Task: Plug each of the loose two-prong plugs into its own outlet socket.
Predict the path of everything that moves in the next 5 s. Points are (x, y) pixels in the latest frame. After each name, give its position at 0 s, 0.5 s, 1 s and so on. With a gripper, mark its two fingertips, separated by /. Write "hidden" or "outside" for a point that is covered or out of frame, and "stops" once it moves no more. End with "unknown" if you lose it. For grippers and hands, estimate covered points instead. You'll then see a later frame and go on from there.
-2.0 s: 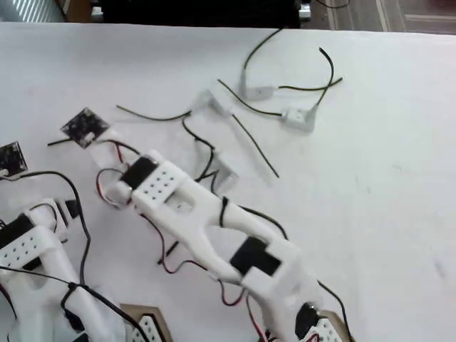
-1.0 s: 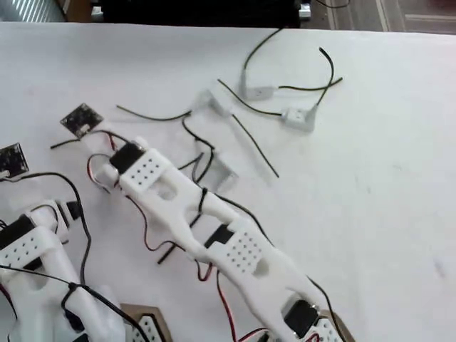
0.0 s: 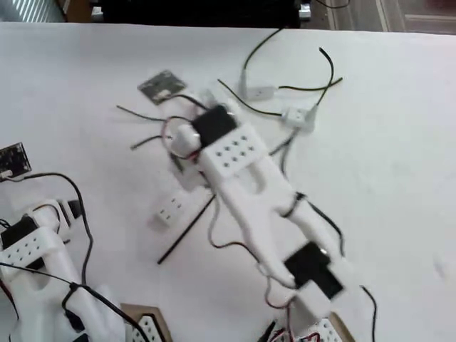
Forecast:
white plug with black cord: (176, 150) (239, 187) (246, 205) (245, 206) (244, 205) (244, 204) (244, 204) (244, 203) (244, 202) (240, 197) (231, 184)
right gripper: (189, 174)/(200, 166) (257, 213)/(269, 208) (262, 237)/(275, 230) (264, 241)/(276, 234) (266, 245)/(278, 236) (266, 244)/(278, 235) (266, 244)/(277, 234) (267, 244)/(277, 234) (268, 245)/(278, 235) (264, 239)/(274, 229) (254, 223)/(265, 215)

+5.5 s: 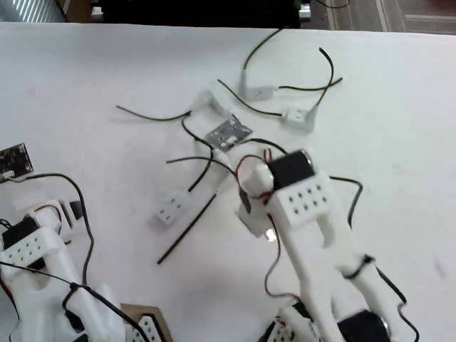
white plug with black cord: (222, 172) (179, 173) (149, 178) (141, 185) (139, 188) (141, 189) (144, 191) (147, 202) (152, 191) (184, 154) (198, 162)
white outlet socket with black cord: (182, 194) (182, 194) (182, 194) (182, 194) (182, 194) (182, 194) (182, 194) (182, 194) (185, 192) (210, 160) (215, 154)
joined plug and socket with yellow-striped cords: (213, 109) (213, 109) (213, 109) (213, 109) (213, 109) (213, 109) (213, 109) (213, 109) (213, 109) (218, 98) (219, 96)
right gripper: (244, 207)/(255, 201) (197, 213)/(210, 205) (163, 213)/(176, 204) (153, 207)/(164, 200) (153, 206)/(164, 198) (154, 206)/(165, 199) (155, 207)/(167, 200) (157, 214)/(169, 206) (163, 207)/(174, 199) (190, 173)/(201, 166) (194, 164)/(203, 157)

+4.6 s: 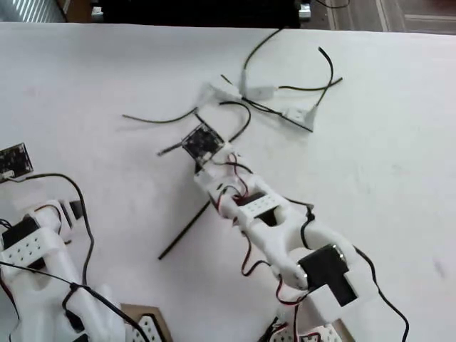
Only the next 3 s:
white plug with black cord: (191, 147) (199, 165) (228, 177) (257, 204) (262, 203) (265, 212) (267, 217)
white outlet socket with black cord: (215, 153) (215, 155) (215, 162) stops
left gripper: (81, 212)/(78, 204) (81, 212)/(78, 204) (86, 192)/(79, 190) (125, 196)/(118, 194) (133, 202)/(125, 201) (133, 217)/(126, 215) (134, 225)/(126, 224)
right gripper: (196, 167)/(207, 160) (194, 164)/(202, 157) (229, 182)/(238, 177) (259, 208)/(265, 200) (269, 217)/(276, 208) (272, 229)/(279, 223) (274, 237)/(281, 232)

